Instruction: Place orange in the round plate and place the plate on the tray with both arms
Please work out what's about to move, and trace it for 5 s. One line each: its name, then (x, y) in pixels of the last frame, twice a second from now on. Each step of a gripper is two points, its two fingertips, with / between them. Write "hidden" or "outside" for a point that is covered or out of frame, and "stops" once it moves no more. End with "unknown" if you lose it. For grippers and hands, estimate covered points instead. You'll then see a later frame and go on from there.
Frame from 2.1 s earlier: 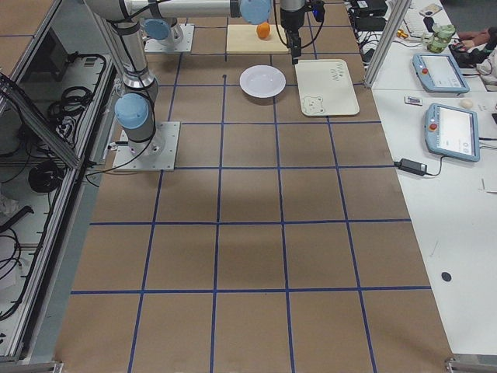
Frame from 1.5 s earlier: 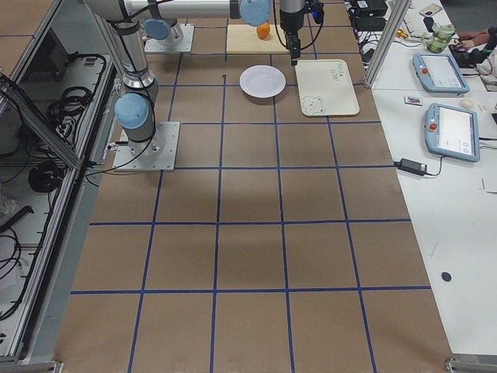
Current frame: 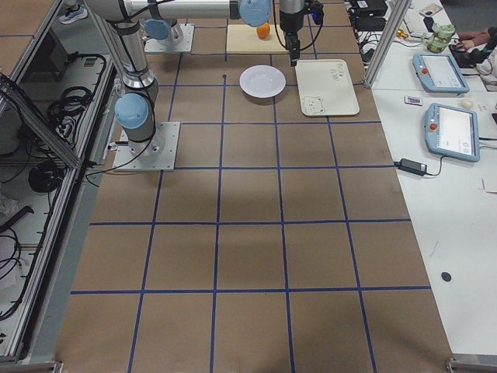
orange: (263, 30) (263, 30) (263, 30) (263, 30) (263, 30) (263, 30) (265, 30) (265, 39) (261, 58) (257, 77) (258, 78)
robot's left gripper: outside outside outside/(263, 6) (263, 14)/(263, 24) (264, 19)/(262, 29) (265, 24)/(263, 33) (267, 24)/(266, 32) (268, 33)/(268, 41) (260, 56)/(262, 65) (258, 73)/(261, 81) (262, 67)/(266, 77)

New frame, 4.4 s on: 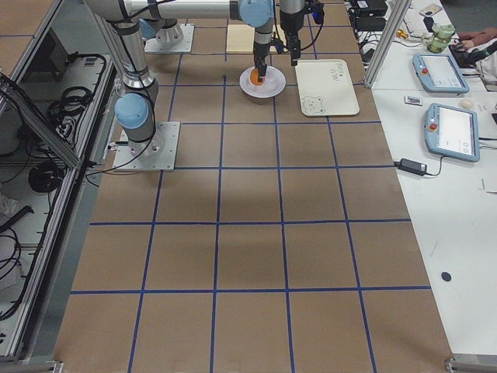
robot's left gripper: (258, 71)/(261, 80) (261, 70)/(264, 80) (266, 44)/(268, 55) (262, 9)/(264, 20) outside/(263, 5) outside/(264, 1) stops
robot's right gripper: (290, 50)/(294, 65) (290, 50)/(294, 66) (290, 50)/(294, 66) (289, 52)/(294, 67) (286, 59)/(289, 75) (272, 83)/(273, 100) (264, 85)/(263, 103) (262, 84)/(260, 102) (260, 85)/(259, 103) stops

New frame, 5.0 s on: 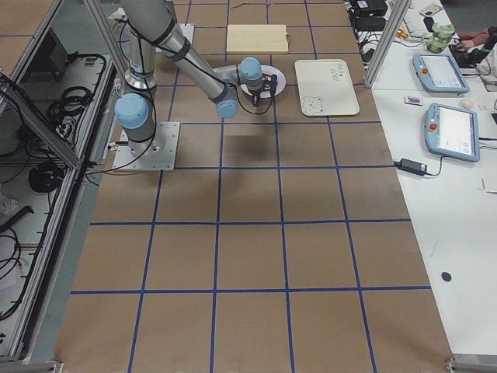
round white plate: (262, 81) (262, 81) (262, 82) (262, 81) (262, 80) (265, 77) (275, 69) (296, 67) (323, 68) (324, 72) (323, 76)
robot's right gripper: (259, 88)/(258, 102) (259, 91)/(258, 100) (258, 93)/(258, 97) (259, 93)/(259, 95) (259, 92)/(259, 94) (259, 90)/(259, 92) (265, 83)/(265, 84) (297, 72)/(296, 74) (320, 79)/(319, 80) (319, 88)/(318, 89) (320, 88)/(319, 94)

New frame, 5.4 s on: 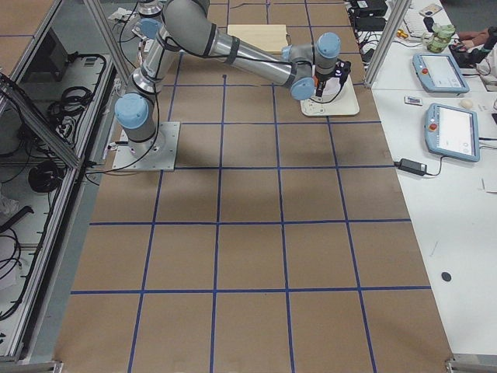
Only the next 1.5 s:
robot's right gripper: (325, 78)/(320, 94) (302, 64)/(299, 80) (278, 51)/(280, 65) (279, 48)/(281, 62)

